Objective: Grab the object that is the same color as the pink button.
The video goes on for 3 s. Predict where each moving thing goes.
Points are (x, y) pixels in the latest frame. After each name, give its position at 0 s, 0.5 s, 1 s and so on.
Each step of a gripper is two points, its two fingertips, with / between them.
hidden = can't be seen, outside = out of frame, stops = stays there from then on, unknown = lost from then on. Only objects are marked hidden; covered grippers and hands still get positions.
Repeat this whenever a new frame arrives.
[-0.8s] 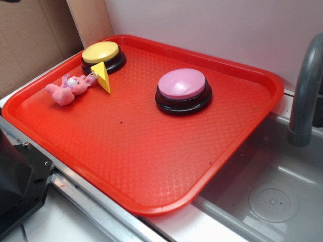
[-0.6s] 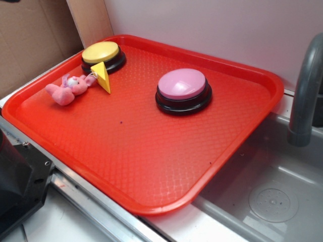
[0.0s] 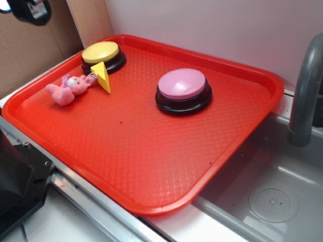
pink plush bunny: (70, 89) (70, 89) (69, 88) (68, 88) (70, 83) (71, 78) (73, 72)
robot's right gripper: (20, 15)/(47, 24) (42, 35)/(70, 45) (46, 58)/(75, 67) (58, 84)/(85, 92) (60, 92)/(84, 98) (61, 94)/(75, 96) (64, 88)/(77, 90)

